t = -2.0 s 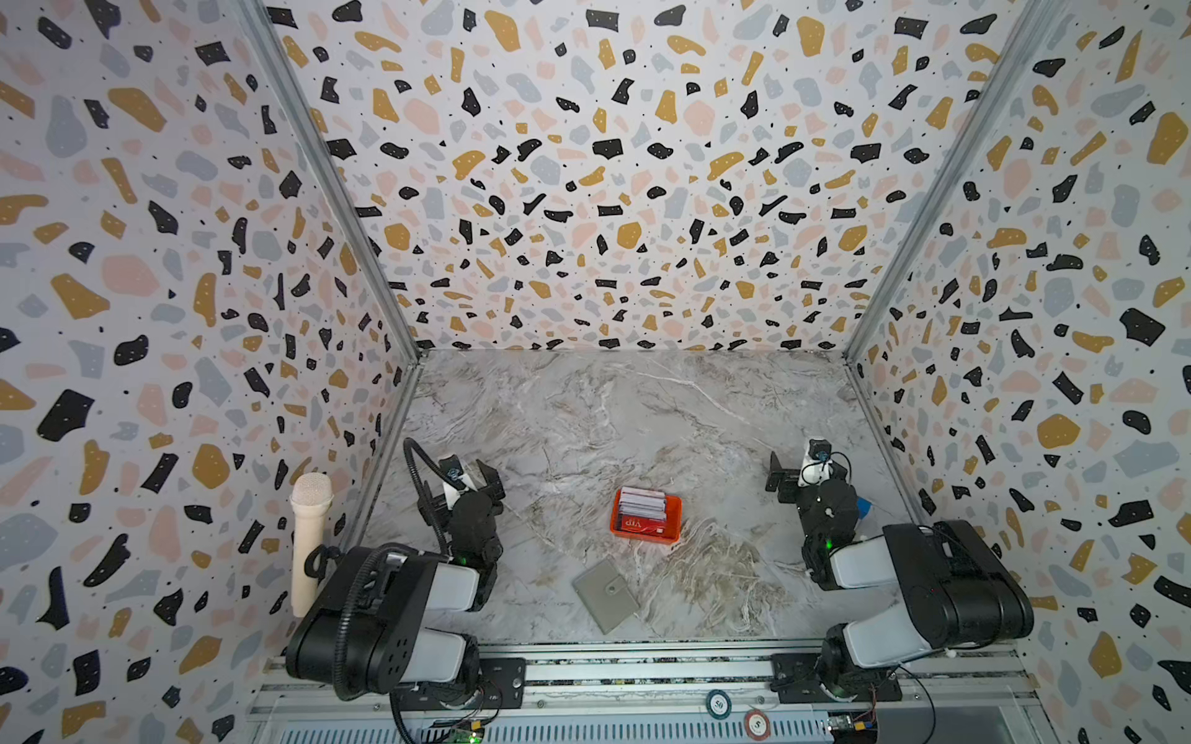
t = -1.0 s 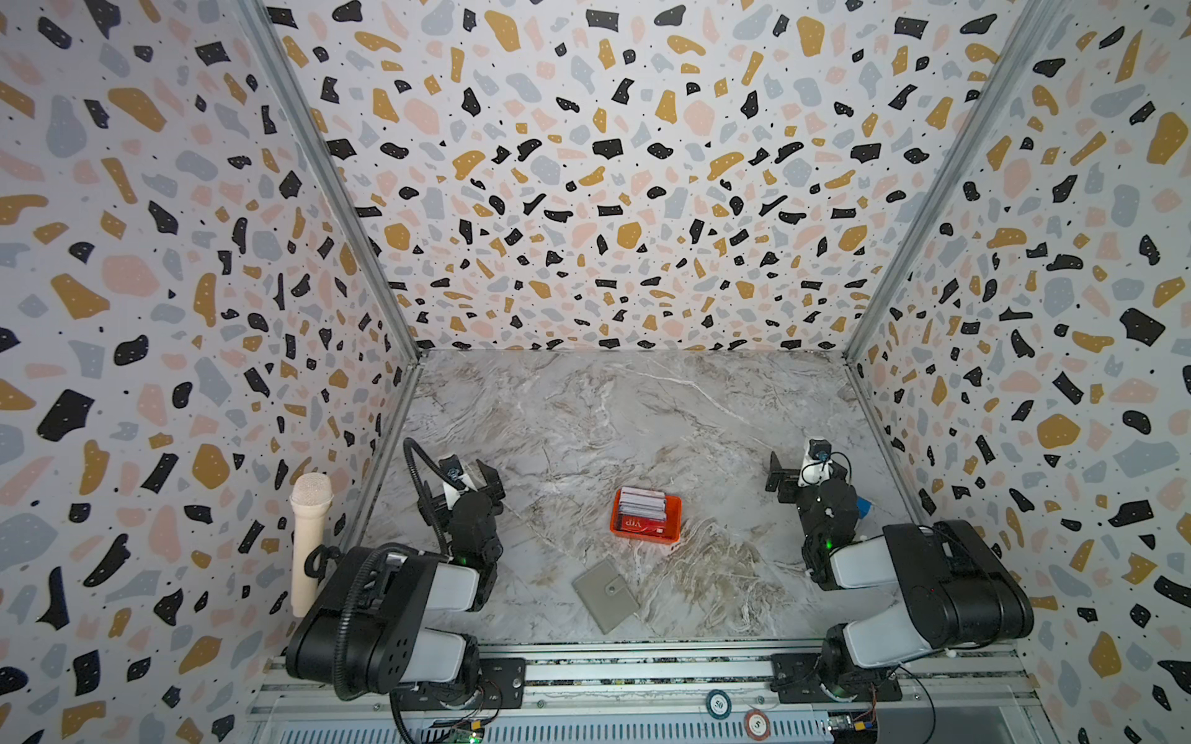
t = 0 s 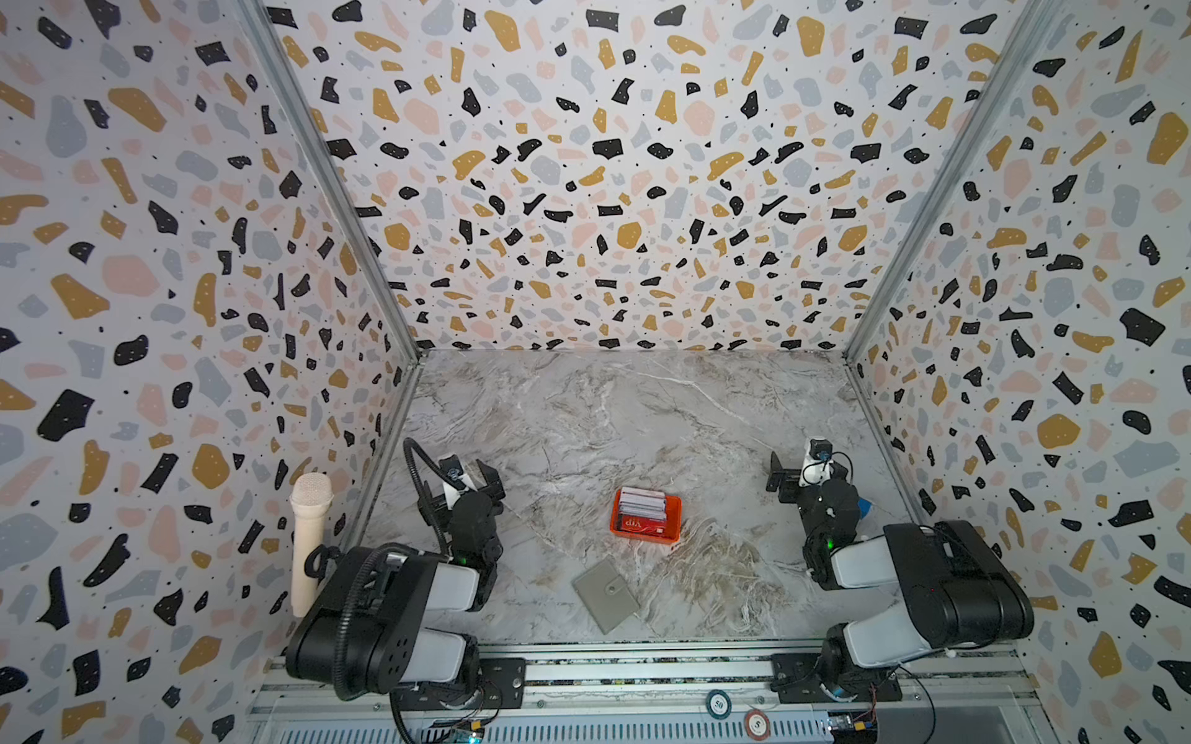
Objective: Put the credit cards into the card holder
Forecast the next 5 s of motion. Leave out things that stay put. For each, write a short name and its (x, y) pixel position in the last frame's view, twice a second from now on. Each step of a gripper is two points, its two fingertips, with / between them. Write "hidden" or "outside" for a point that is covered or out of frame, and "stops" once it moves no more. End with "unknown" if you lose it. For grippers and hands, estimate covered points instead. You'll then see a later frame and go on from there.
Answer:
red card tray: (646, 515) (646, 515) (646, 515) (646, 515) (646, 515) (647, 514) (657, 499) (663, 482) (658, 470) stops
red credit card: (642, 525) (642, 525) (642, 525) (642, 525) (642, 525) (640, 521) hidden hidden (646, 468) stops
robot's left gripper: (426, 483)/(475, 463) (413, 462)/(463, 437) (438, 445)/(468, 419) (507, 451)/(525, 439) (516, 469)/(535, 457) (519, 473)/(538, 460) (527, 475)/(546, 463) (543, 477)/(563, 468) (553, 481)/(574, 475) stops
robot's right gripper: (776, 454)/(822, 455) (780, 424)/(828, 432) (721, 434)/(758, 434) (633, 488)/(660, 460) (627, 514)/(652, 478) (631, 518)/(657, 484) (642, 491)/(677, 475) (648, 454)/(684, 453) (644, 427)/(686, 426) (668, 487)/(693, 482) (654, 519)/(672, 515)

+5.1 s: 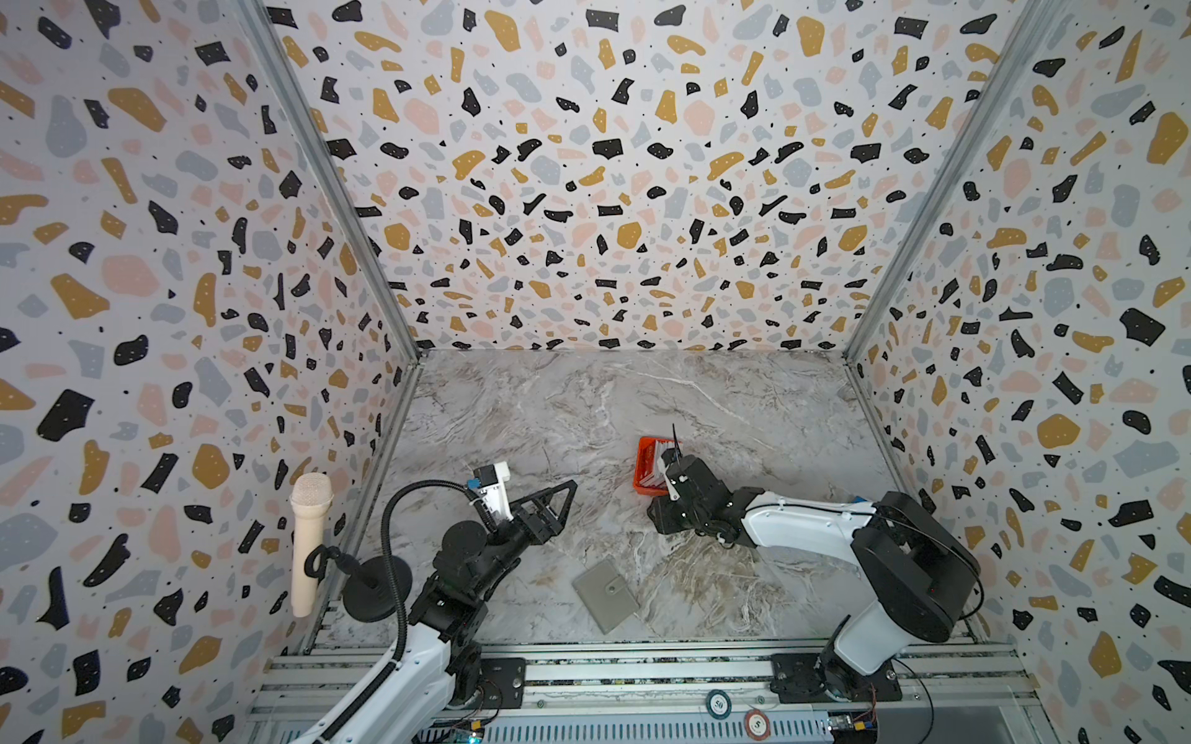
red card tray: (655, 465) (655, 450) (653, 438) stops
grey card holder wallet: (605, 593) (605, 593) (605, 593) (605, 593) (605, 593) (609, 593) (621, 590) (626, 583) (629, 565) (630, 526) (629, 499)
red credit card: (646, 463) (644, 449) (642, 438) stops
robot's left gripper: (551, 490)/(574, 484) (551, 491)/(574, 485) (551, 497)/(574, 490) (561, 541)/(584, 533) (566, 592)/(591, 584) (586, 604)/(607, 596) (613, 595)/(625, 592) (619, 580)/(631, 579) (630, 569)/(630, 569) (624, 511)/(625, 510) (619, 504)/(620, 503)
robot's right gripper: (650, 510)/(668, 507) (652, 483)/(668, 482) (634, 467)/(650, 467) (626, 495)/(647, 487) (638, 552)/(654, 538) (636, 597)/(647, 582) (645, 610)/(654, 598) (644, 605)/(653, 594) (640, 598)/(650, 588) (632, 530)/(653, 516) (628, 500)/(651, 493)

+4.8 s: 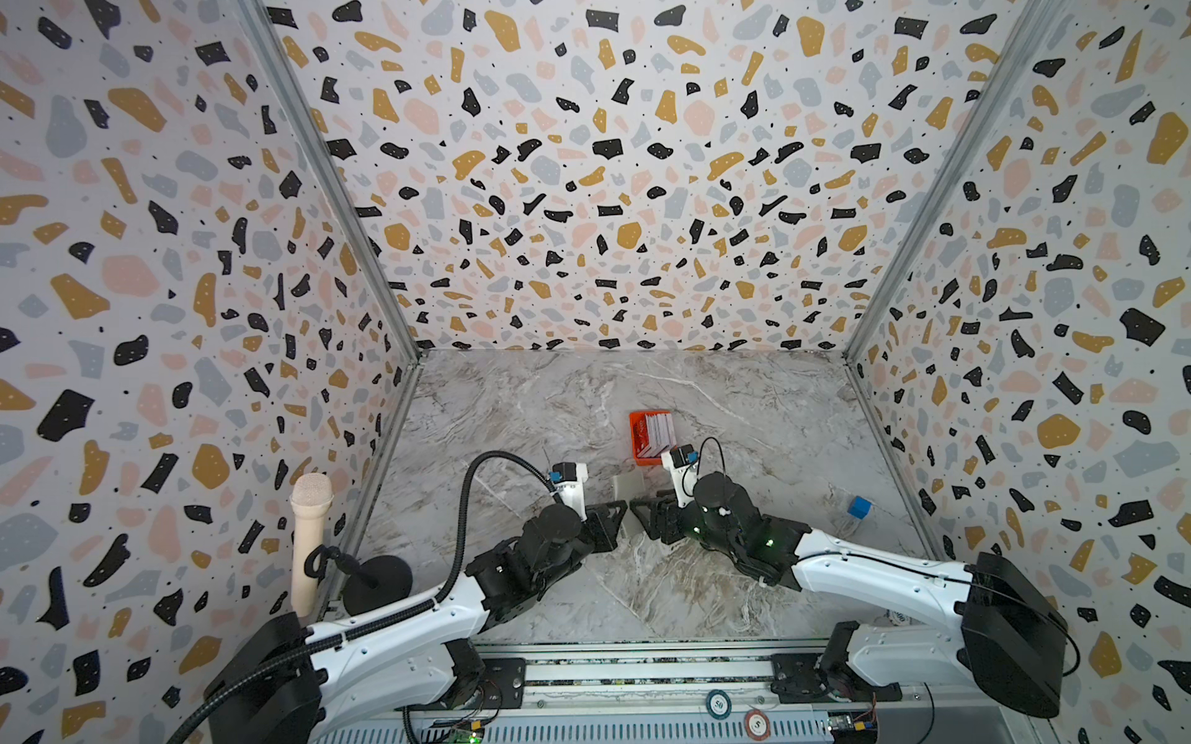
grey card holder wallet: (631, 500) (625, 497) (625, 500) (627, 508) (629, 515) (630, 527) (631, 539) (633, 551) stops
robot's left gripper: (623, 504)/(624, 503) (618, 504)/(620, 504) (617, 510)/(618, 510) (615, 516)/(616, 516) (620, 518)/(621, 518) (624, 523)/(625, 523) (607, 551)/(618, 549) (614, 532)/(632, 533) (610, 543)/(620, 544) (607, 560)/(607, 560) (614, 562)/(614, 562)
robot's right gripper: (632, 504)/(656, 495) (633, 497)/(641, 494) (640, 497)/(641, 497) (668, 496)/(687, 489) (656, 510)/(674, 504) (660, 515)/(662, 514) (673, 540)/(673, 539) (659, 534)/(660, 534) (664, 534)/(665, 534) (692, 548)/(693, 548) (686, 534)/(701, 531)

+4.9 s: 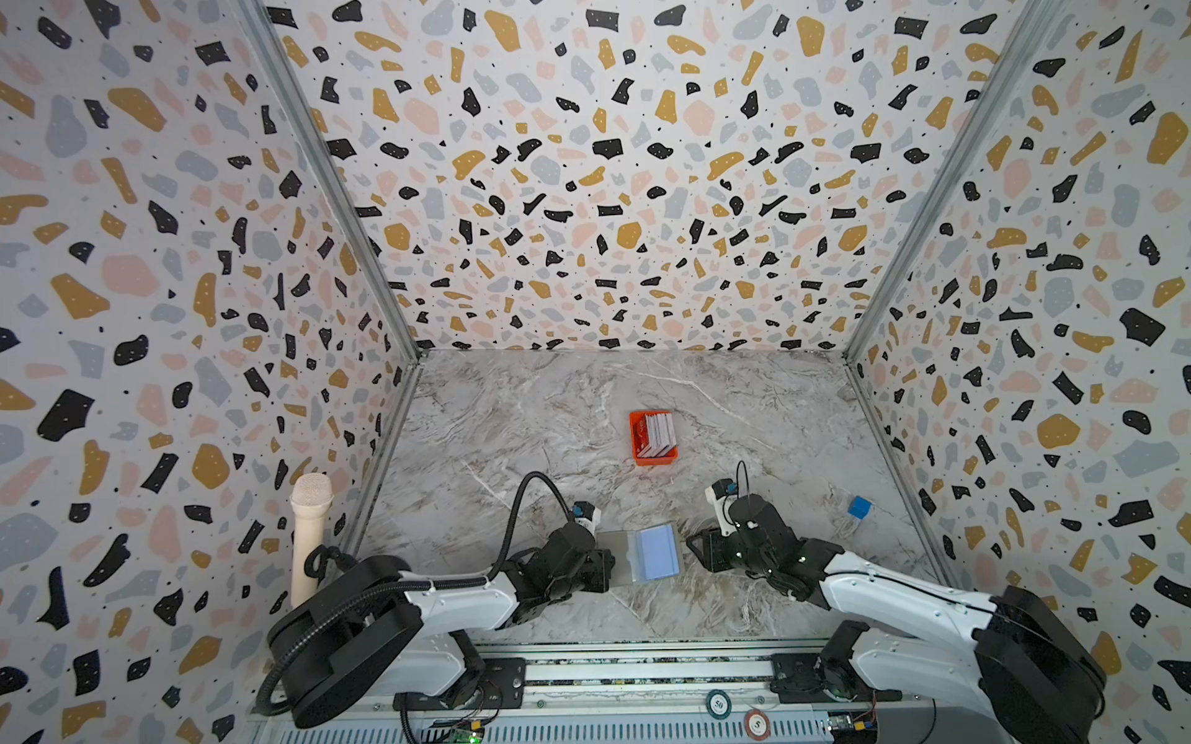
robot's left gripper: (613, 561)/(613, 561) (615, 560)/(616, 560) (615, 560)/(615, 560) (617, 559)/(618, 559) (617, 559)/(618, 559) (617, 559)/(618, 559) (619, 559)/(619, 559) (622, 560)/(623, 560) (624, 560)/(624, 560) (625, 546)/(625, 546) (613, 536)/(618, 536)
robot's right gripper: (688, 541)/(702, 538) (654, 535)/(671, 529) (652, 547)/(669, 541) (642, 551)/(659, 545) (653, 544)/(670, 540) (656, 552)/(671, 548) (649, 554)/(664, 551) (644, 555)/(658, 552) (637, 556)/(650, 554) (627, 555)/(641, 551) (610, 555)/(624, 550)

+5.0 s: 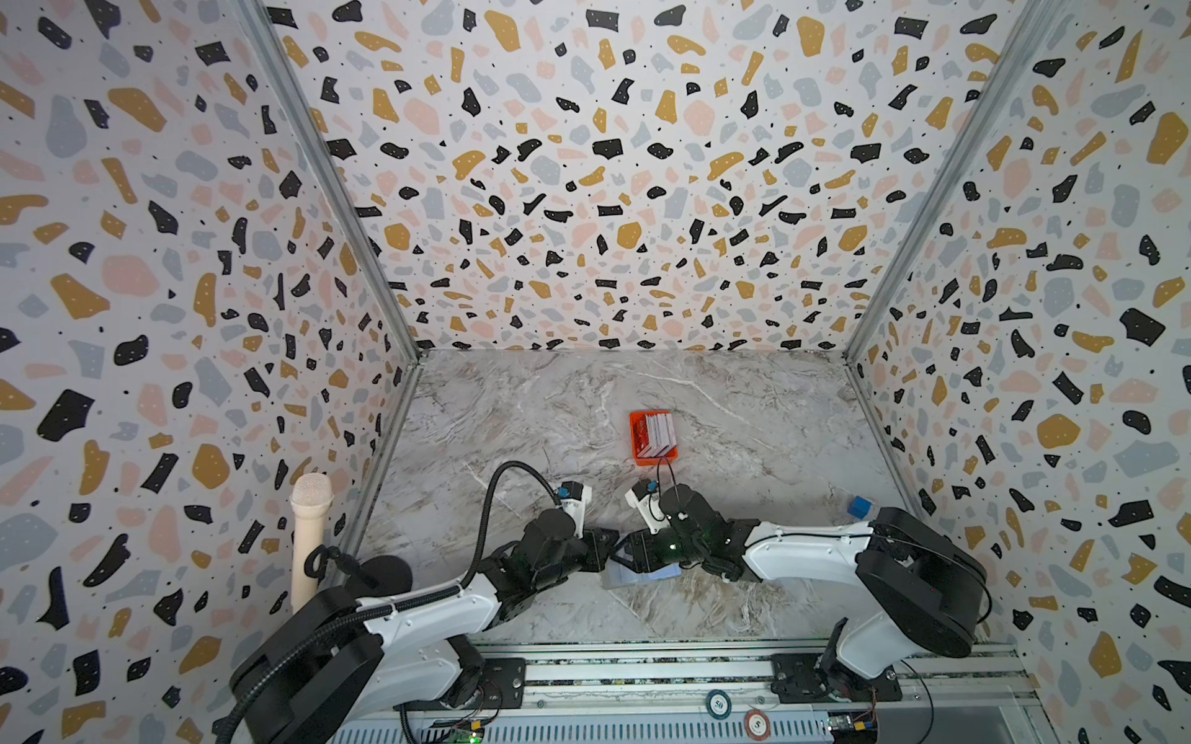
robot's right gripper: (611, 554)/(624, 550) (612, 563)/(627, 556) (647, 538)/(653, 536) (629, 564)/(633, 561) (640, 543)/(647, 539) (664, 552)/(671, 549) (666, 475)/(691, 470) (640, 440)/(678, 434) (638, 436)/(675, 430) (644, 439)/(678, 429) (655, 433)/(691, 422)

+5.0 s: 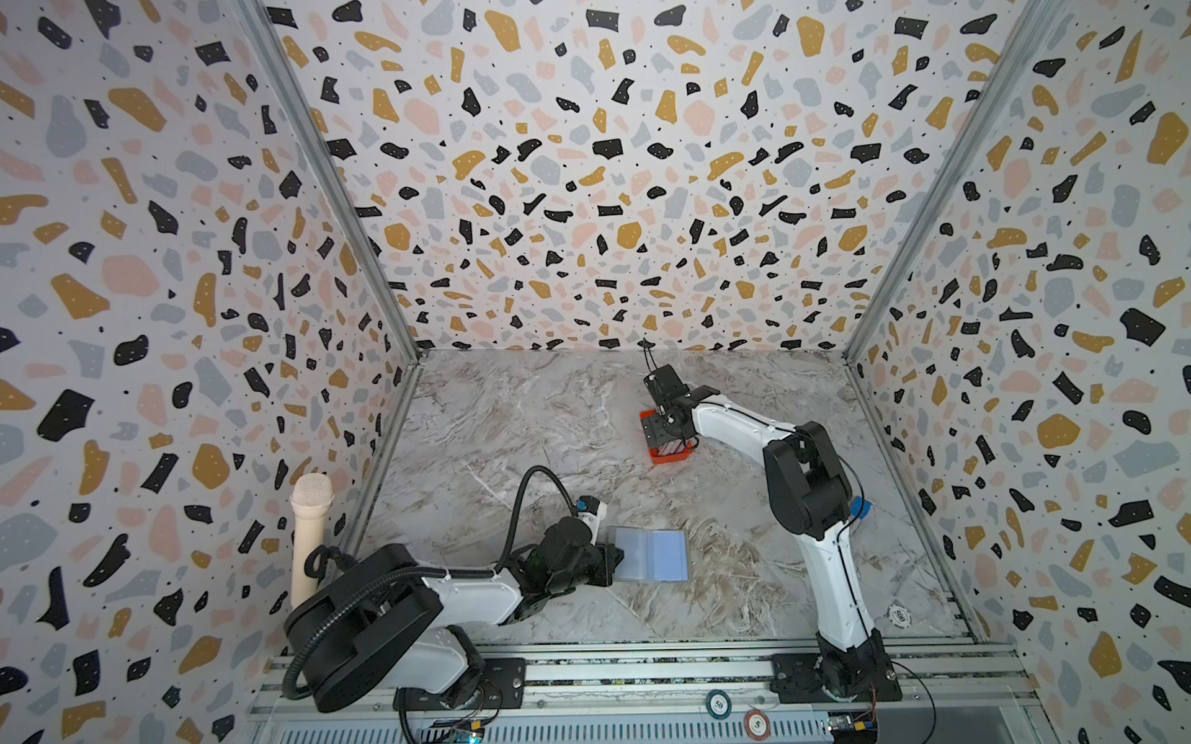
red card tray: (668, 435) (672, 435) (675, 434) (678, 433) (681, 433) (689, 433) stops
red credit card: hidden hidden hidden hidden hidden hidden (681, 430) (670, 443) (649, 477) (637, 501) (639, 520)
robot's left gripper: (622, 555)/(623, 555) (623, 556)/(623, 556) (621, 558)/(621, 558) (621, 558)/(621, 558) (621, 558)/(621, 558) (621, 558)/(621, 558) (622, 556)/(622, 556) (619, 524)/(627, 525) (623, 496)/(632, 503) (629, 498)/(631, 502) (634, 515)/(634, 516)
robot's right gripper: (655, 433)/(691, 422) (662, 427)/(698, 415) (667, 421)/(698, 410) (671, 419)/(687, 413) (673, 416)/(682, 413) (675, 416)/(678, 415) (681, 407)/(682, 407) (670, 426)/(670, 426) (650, 473)/(650, 473) (639, 495)/(640, 494) (647, 517)/(651, 505)

